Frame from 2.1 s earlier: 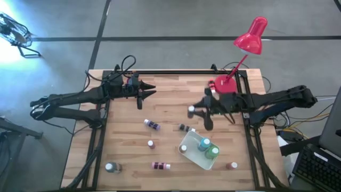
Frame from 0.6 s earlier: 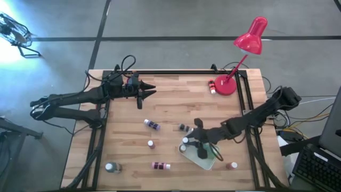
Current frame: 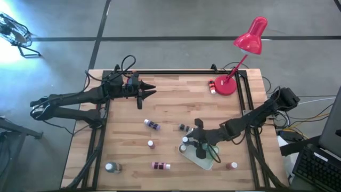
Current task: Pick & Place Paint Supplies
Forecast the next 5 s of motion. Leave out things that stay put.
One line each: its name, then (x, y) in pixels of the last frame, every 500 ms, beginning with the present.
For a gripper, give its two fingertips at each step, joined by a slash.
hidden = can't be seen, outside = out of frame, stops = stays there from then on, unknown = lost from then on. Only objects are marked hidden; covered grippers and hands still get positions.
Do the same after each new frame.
small dark blue paint bottle: (185, 141) (186, 141) (186, 142) (186, 142) (187, 141) (187, 141) (188, 140) (190, 140) (192, 140) (192, 140) hidden
robot's right gripper: (184, 142)/(184, 138) (185, 142)/(185, 138) (185, 143)/(185, 139) (185, 143)/(185, 139) (185, 142)/(185, 138) (185, 142)/(185, 138) (185, 142)/(185, 138) (185, 143)/(185, 137) (185, 142)/(185, 138) (189, 135)/(189, 132) (191, 137)/(191, 132)

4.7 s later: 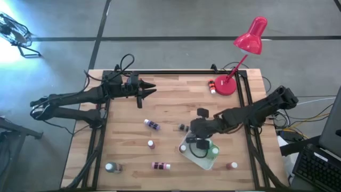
robot's left gripper: (156, 86)/(157, 90) (155, 89)/(156, 93) stops
robot's right gripper: (191, 133)/(192, 128) (191, 139)/(191, 133) (192, 142)/(193, 136) (194, 145)/(195, 140) (195, 145)/(196, 140) (198, 144)/(199, 139) (201, 144)/(201, 138) (200, 143)/(201, 138) (200, 141)/(201, 140) (200, 141)/(200, 140) (193, 146)/(193, 141)

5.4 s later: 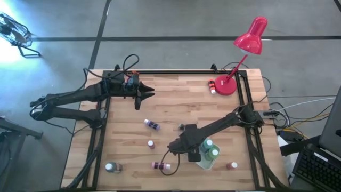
robot's left gripper: (154, 90)/(155, 94) (154, 90)/(155, 94) (154, 90)/(155, 94) (154, 90)/(155, 94) (154, 90)/(155, 94) (154, 90)/(155, 94) (154, 90)/(155, 94) (157, 93)/(158, 95) (176, 112)/(175, 113) (184, 125)/(183, 126) (186, 125)/(184, 127)
robot's right gripper: (193, 147)/(193, 141) (194, 147)/(194, 141) (193, 148)/(192, 142) (193, 146)/(193, 143) (193, 145)/(193, 143) (193, 140)/(192, 138) (188, 131)/(187, 128) (183, 128)/(182, 128) (184, 129)/(183, 130) stops

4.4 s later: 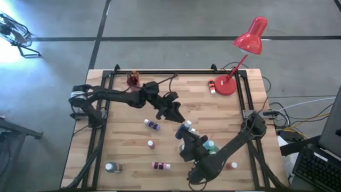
small dark blue paint bottle: (183, 130) (183, 131) (183, 132) (183, 131) (182, 131) (186, 123) (189, 116) (194, 134) (191, 138) (195, 145) (195, 144)
robot's left gripper: (185, 121)/(183, 122) (186, 125)/(184, 127) (186, 127)/(182, 131) (186, 129)/(182, 132) (185, 130)/(184, 132) (187, 123)/(185, 125) (193, 112)/(190, 115) (195, 130)/(194, 135) (192, 134)/(192, 139) (198, 142)/(197, 147) (197, 140)/(195, 144)
robot's right gripper: (184, 130)/(182, 131) (184, 131)/(182, 132) (183, 131)/(182, 132) (183, 130)/(181, 131) (182, 130)/(181, 130) (183, 133)/(183, 131) (192, 141)/(196, 133) (210, 131)/(214, 123) (217, 117)/(220, 111) stops

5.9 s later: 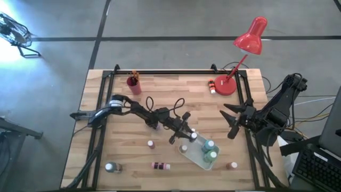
small dark blue paint bottle: (193, 138) (193, 137) (194, 135) (193, 136) (191, 137) (191, 139) (190, 142) (189, 145) stops
small brown paint bottle: (183, 149) (183, 149) (183, 149) (183, 149) (183, 149) (184, 151) (185, 153) stops
robot's left gripper: (195, 135)/(193, 139) (195, 135)/(193, 139) (196, 133)/(194, 137) (196, 132)/(194, 137) (196, 132)/(193, 138) (195, 134)/(192, 139) (194, 137)/(190, 142) (194, 139)/(190, 144) (192, 136)/(187, 140) (174, 118)/(172, 125) (143, 129)/(142, 137)

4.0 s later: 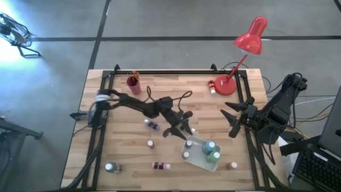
large dark grey paint bottle: (113, 167) (113, 167) (113, 167) (113, 167) (113, 167) (113, 167) (113, 167) (113, 167) (115, 167) (119, 166) (122, 164)
robot's left gripper: (192, 136)/(187, 140) (174, 118)/(172, 125) (143, 129)/(142, 137) (122, 138)/(123, 146) (113, 145)/(114, 153) (97, 158)/(100, 166) (98, 165)/(100, 172) (105, 165)/(106, 172) (111, 164)/(112, 172) (118, 159)/(120, 172) (124, 156)/(125, 169)
robot's right gripper: (221, 110)/(225, 103) (222, 109)/(226, 102) (222, 108)/(226, 101) (222, 107)/(226, 100) (221, 108)/(226, 100) (221, 106)/(227, 97) (220, 105)/(227, 95) stops

